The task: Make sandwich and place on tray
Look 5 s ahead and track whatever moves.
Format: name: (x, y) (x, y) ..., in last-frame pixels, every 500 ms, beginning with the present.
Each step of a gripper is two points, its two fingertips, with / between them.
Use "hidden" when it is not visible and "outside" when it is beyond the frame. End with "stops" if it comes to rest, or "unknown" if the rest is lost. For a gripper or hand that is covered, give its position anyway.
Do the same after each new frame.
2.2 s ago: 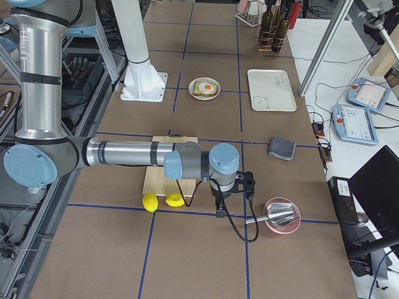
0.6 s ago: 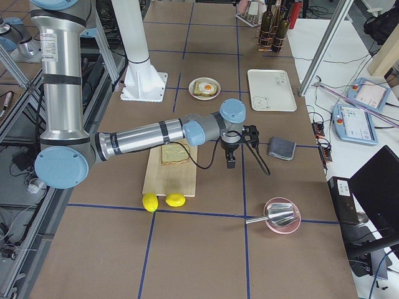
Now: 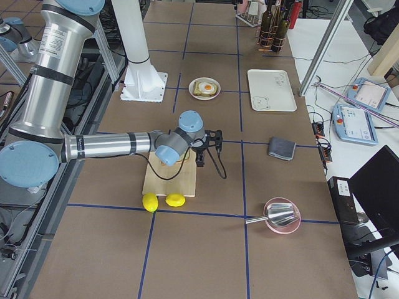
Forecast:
plain bread slice: (175, 153) (175, 153) (175, 153) (175, 153) (175, 153) (175, 152) (175, 149) (183, 134) (192, 117) (200, 99) (205, 82)
robot's left gripper: (239, 4)/(234, 10) (239, 5)/(234, 10) (239, 6)/(234, 10) (239, 6)/(234, 10) (239, 6)/(234, 11) (238, 6)/(234, 11) (238, 7)/(234, 11) (236, 16)/(233, 20) (230, 33)/(229, 36) (225, 47)/(225, 50) (223, 52)/(223, 54)
robot's right gripper: (202, 146)/(201, 163) (186, 149)/(184, 166) (178, 149)/(177, 165) (176, 154)/(175, 169) (176, 159)/(176, 164) (176, 160)/(176, 161) (175, 153)/(175, 154) (180, 137)/(180, 138) (189, 121)/(189, 121) (206, 95)/(206, 95) (206, 79)/(206, 80)

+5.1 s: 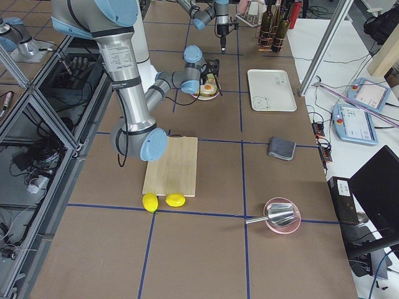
plain bread slice: (206, 78) (206, 80) (206, 83) stops
robot's left gripper: (223, 53)/(223, 55) (223, 53)/(223, 55) (223, 53)/(223, 55) (223, 55)/(223, 57) (213, 65)/(213, 67) (205, 75)/(205, 78) (202, 79)/(202, 81) stops
robot's right gripper: (206, 79)/(206, 79) (206, 83)/(206, 84) (208, 87)/(208, 87) (211, 82)/(210, 88) (222, 71)/(220, 86) (229, 75)/(228, 90) stops

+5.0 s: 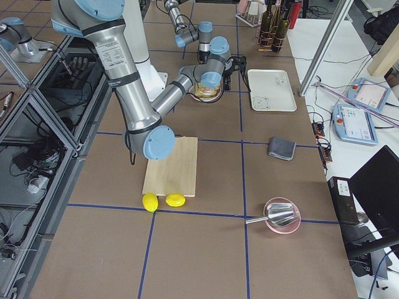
plain bread slice: (206, 85) (226, 78) (245, 70) (257, 70) (266, 74) (272, 76) stops
white plate with toast and fried egg: (206, 89) (224, 83) (243, 77) (256, 78) (266, 81) (273, 84) stops
robot's left gripper: (204, 80)/(204, 81) (215, 71)/(215, 71) (233, 65)/(234, 65) (245, 71)/(245, 71) (256, 76)/(257, 76) (259, 77)/(259, 77) (256, 77)/(261, 77) (249, 68)/(255, 70) (238, 47)/(243, 50) (234, 24)/(236, 29) (232, 4)/(229, 11)
robot's right gripper: (230, 74)/(229, 89) (232, 77)/(230, 93) (233, 86)/(232, 101) (238, 108)/(242, 122) (239, 121)/(245, 135) (239, 124)/(245, 139) (239, 124)/(245, 139) (240, 126)/(246, 141) (235, 147)/(242, 164) (225, 185)/(230, 207) (224, 191)/(228, 213)

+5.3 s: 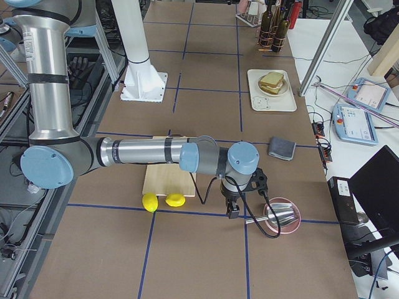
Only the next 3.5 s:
robot's left gripper: outside/(227, 2) outside outside stops
robot's right gripper: (224, 190)/(229, 213) (220, 194)/(223, 217) (212, 195)/(213, 218) (211, 196)/(212, 220) (215, 197)/(215, 222) (218, 202)/(218, 226) stops

